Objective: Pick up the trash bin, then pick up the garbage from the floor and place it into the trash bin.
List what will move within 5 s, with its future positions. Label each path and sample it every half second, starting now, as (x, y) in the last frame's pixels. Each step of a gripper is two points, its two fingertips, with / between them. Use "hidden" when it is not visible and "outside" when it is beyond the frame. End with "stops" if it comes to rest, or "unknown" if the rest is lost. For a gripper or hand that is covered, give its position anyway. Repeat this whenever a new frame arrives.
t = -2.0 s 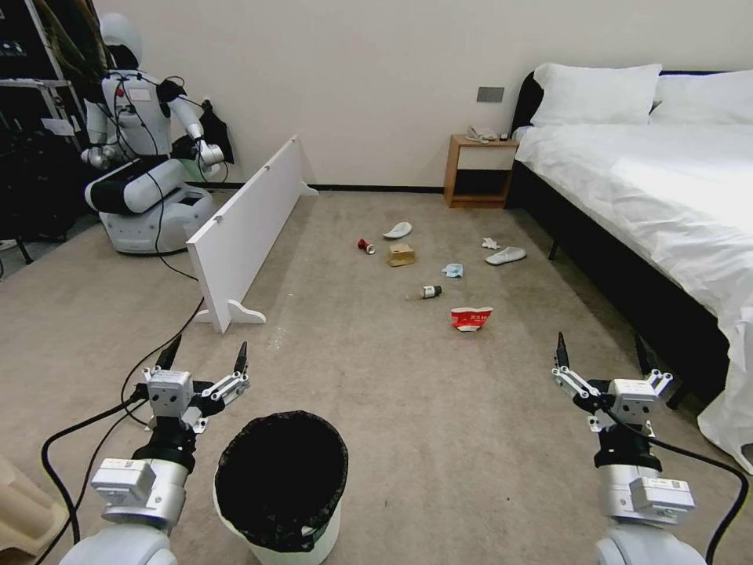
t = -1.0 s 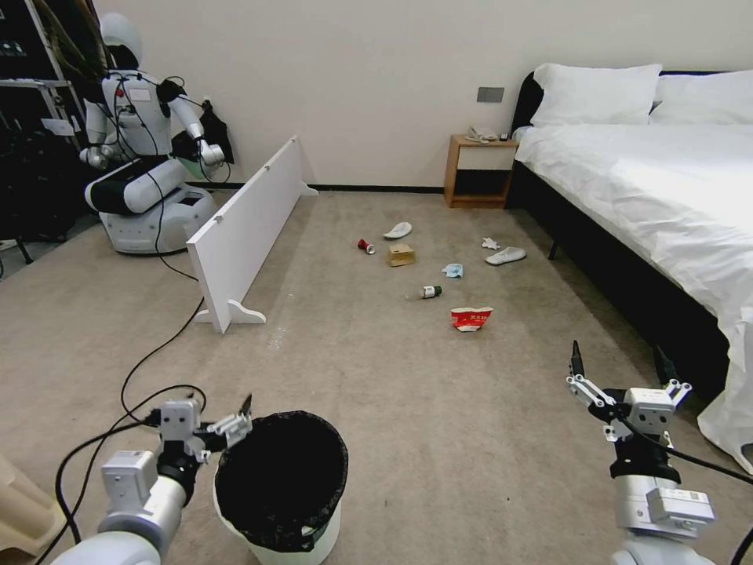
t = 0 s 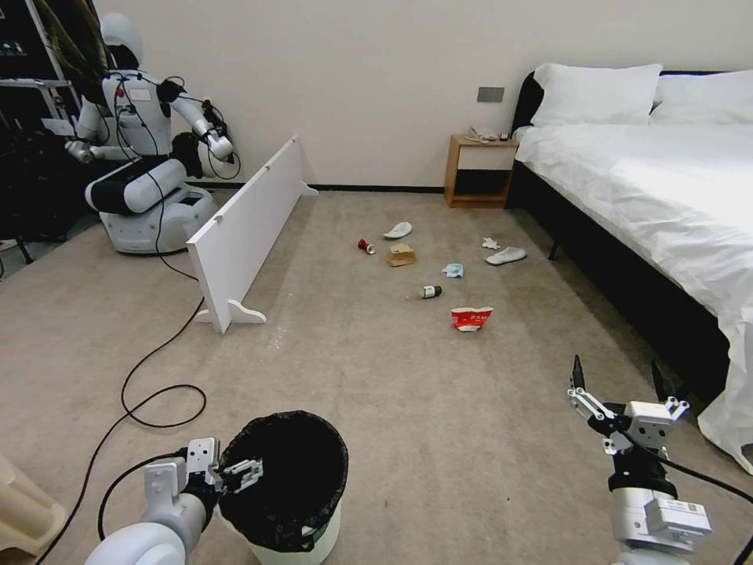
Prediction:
white trash bin with black liner: (281, 488) (281, 488) (282, 488) (285, 484) (289, 473) (293, 461) (292, 455) (289, 452) (288, 450) (293, 453) (294, 452)
crushed red paper bowl: (471, 319) (471, 319) (471, 319) (471, 319) (471, 319) (471, 319) (471, 320) (472, 321) (474, 324) (480, 337) (489, 356)
clear plastic bottle with green cap: (424, 293) (424, 293) (424, 293) (424, 293) (424, 293) (424, 293) (424, 294) (425, 295) (426, 297) (429, 308) (434, 322)
robot's left gripper: (208, 463)/(261, 457) (204, 470)/(256, 463) (218, 475)/(258, 469) (230, 477)/(244, 475) (232, 484)/(234, 484) (236, 457)/(237, 457) (214, 422)/(215, 422) (217, 432)/(219, 432) (223, 438)/(224, 438) (230, 440)/(232, 439) (230, 439)/(232, 439)
robot's right gripper: (654, 369)/(578, 362) (655, 371)/(578, 364) (663, 374)/(584, 367) (667, 373)/(587, 366) (667, 373)/(586, 366) (693, 381)/(608, 373) (711, 401)/(624, 395) (707, 406)/(622, 397) (700, 406)/(618, 397) stops

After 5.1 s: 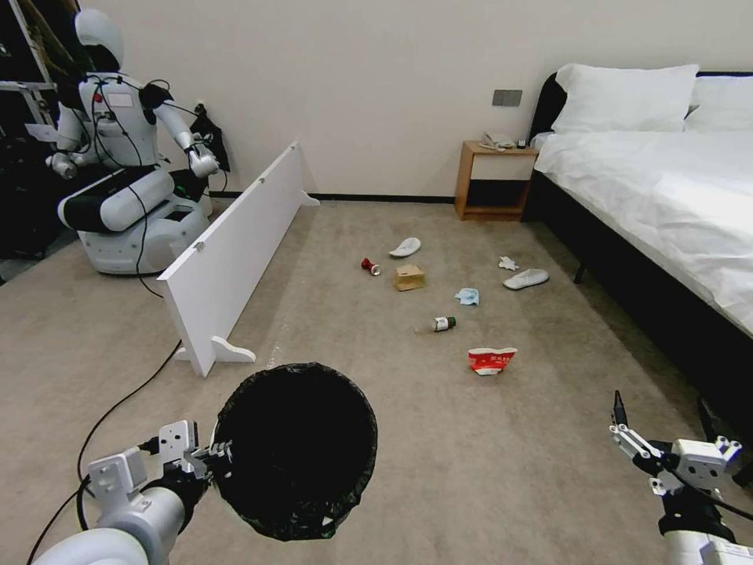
white trash bin with black liner: (294, 452) (294, 453) (293, 452) (293, 451) (292, 451) (291, 451) (292, 452) (290, 453) (284, 452) (274, 452) (263, 451)
crushed red paper bowl: (491, 360) (500, 384) (513, 414) (527, 449) (535, 469) (538, 475) (541, 485) (547, 506) (554, 524) stops
clear plastic bottle with green cap: (435, 325) (440, 343) (446, 365) (453, 390) (456, 404) (456, 408) (457, 415) (460, 430) (463, 441) stops
robot's left gripper: (230, 439)/(232, 439) (230, 439)/(231, 439) (229, 439)/(230, 438) (229, 438)/(230, 438) (228, 438)/(229, 437) (227, 439)/(229, 438) (227, 440)/(228, 440) (227, 440)/(229, 440) (222, 441)/(223, 441) (204, 441)/(205, 441) (191, 438)/(193, 438)
robot's right gripper: (700, 406)/(618, 397) (699, 406)/(617, 397) (703, 405)/(620, 396) (703, 404)/(620, 395) (705, 404)/(622, 394) (706, 406)/(623, 396) (707, 408)/(624, 398) (709, 407)/(625, 397) (708, 410)/(625, 403) (640, 435)/(584, 455) (596, 466)/(563, 503)

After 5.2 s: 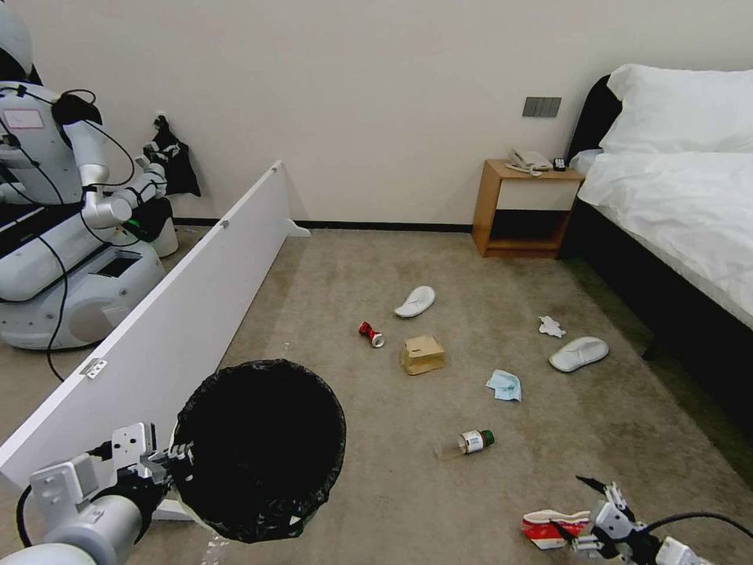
white trash bin with black liner: (259, 451) (261, 452) (260, 451) (259, 449) (258, 448) (255, 448) (250, 449) (247, 448) (248, 448) (251, 447) (292, 458)
crushed red paper bowl: (555, 527) (555, 527) (555, 527) (555, 527) (555, 527) (555, 527) (547, 518) (539, 512) (538, 513) (547, 516) (586, 427)
robot's left gripper: (191, 440)/(193, 440) (191, 440)/(193, 440) (193, 439)/(194, 439) (191, 437)/(192, 437) (191, 437)/(192, 436) (188, 437)/(190, 437) (182, 439)/(184, 438) (180, 439)/(181, 438) (179, 438)/(181, 437) (184, 436)/(186, 435) (221, 432)/(222, 432)
robot's right gripper: (582, 481)/(554, 523) (580, 514)/outside (608, 528)/outside (624, 500)/(604, 544) (611, 495)/(590, 538) (590, 494)/(571, 536) (566, 490)/(548, 530) (548, 491)/(536, 516) (542, 503)/(540, 507) (554, 504)/(554, 505) (600, 425)/(600, 425)

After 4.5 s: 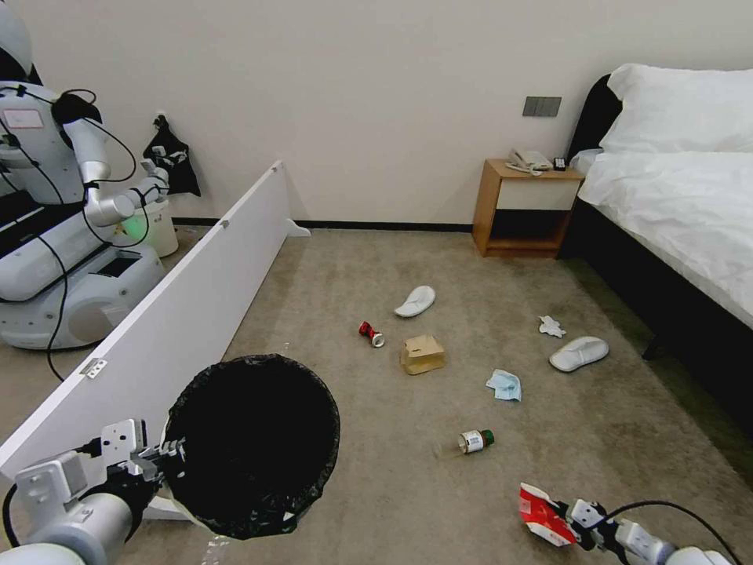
white trash bin with black liner: (251, 447) (292, 458) (319, 465) (324, 469) (329, 473) (326, 470) (324, 468) (324, 465) (329, 468) stops
crushed red paper bowl: (547, 516) (586, 427) (583, 374) (517, 374) (452, 374) (397, 337) (353, 361) (345, 400) (338, 442) (341, 503) (342, 517)
robot's left gripper: (184, 436)/(186, 435) (221, 432)/(222, 432) (260, 436)/(262, 436) (265, 443)/(266, 443) (266, 444)/(267, 444) (260, 442)/(262, 442) (260, 442)/(262, 441) (259, 437)/(260, 437) (264, 441)/(266, 441) (272, 452)/(274, 452) (269, 449)/(271, 448)
robot's right gripper: (554, 504)/(554, 505) (600, 425)/(600, 425) (581, 323)/(581, 323) (467, 324)/(467, 324) (460, 363)/(460, 363) (418, 328)/(418, 328) (359, 349)/(359, 349) (359, 388)/(359, 388) (357, 421)/(357, 422) (333, 425)/(321, 455) (339, 399)/(314, 463)

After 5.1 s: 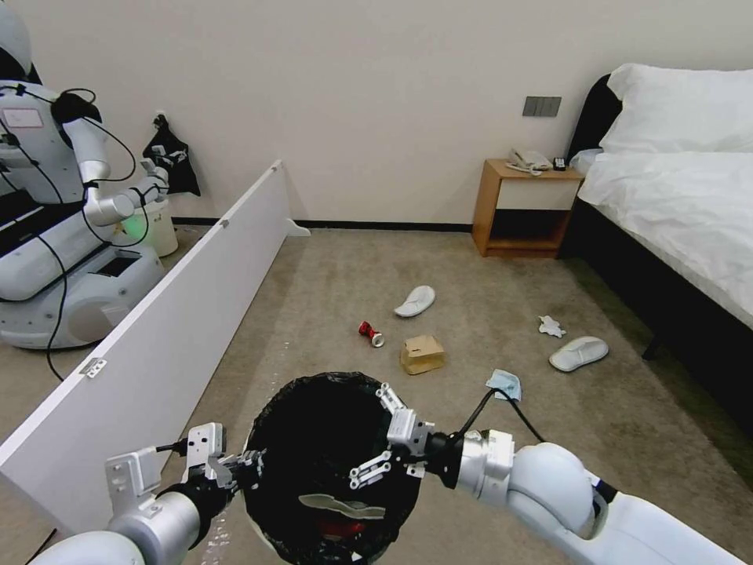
white trash bin with black liner: (331, 470) (292, 438) (284, 437) (277, 436) (274, 436) (275, 436) (275, 436) (274, 436) (273, 437) (269, 435) (265, 434)
crushed red paper bowl: (341, 517) (306, 483) (299, 482) (293, 482) (291, 481) (291, 481) (291, 482) (290, 482) (288, 483) (283, 481) (277, 480)
clear plastic bottle with green cap: (464, 444) (464, 444) (464, 444) (464, 444) (466, 455) (470, 474) (472, 486) (473, 490) stops
robot's left gripper: (266, 447)/(267, 447) (225, 424)/(226, 424) (210, 421)/(211, 420) (207, 427)/(209, 427) (211, 428)/(212, 428) (212, 428)/(213, 428) (212, 428)/(213, 427) (212, 426)/(213, 426) (208, 429)/(210, 428) (201, 428)/(202, 427) (196, 426)/(197, 426)
robot's right gripper: (347, 387)/(320, 455) (468, 316)/(427, 368) (557, 353)/(503, 376) (588, 420)/(531, 434) (589, 428)/(533, 439) (588, 425)/(533, 438) (584, 429)/(530, 442) (579, 430)/(527, 446) (569, 426)/(530, 454) (514, 433)/(495, 473) (492, 459)/(484, 503)

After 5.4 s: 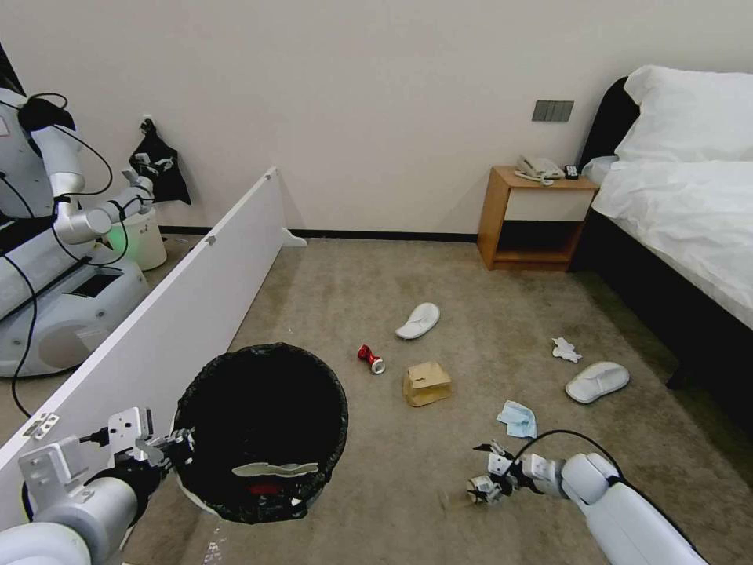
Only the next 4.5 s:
clear plastic bottle with green cap: (474, 493) (472, 491) (480, 507) (491, 521) (497, 519) (504, 513) (500, 513) (495, 514) stops
robot's right gripper: (477, 450)/(472, 492) (460, 446)/(453, 487) (452, 461)/(449, 504) (459, 474)/(459, 518) (466, 486)/(463, 530) (498, 471)/(483, 508) (511, 477)/(491, 510) (511, 480)/(485, 503) (509, 491)/(482, 509) (503, 499)/(476, 516)

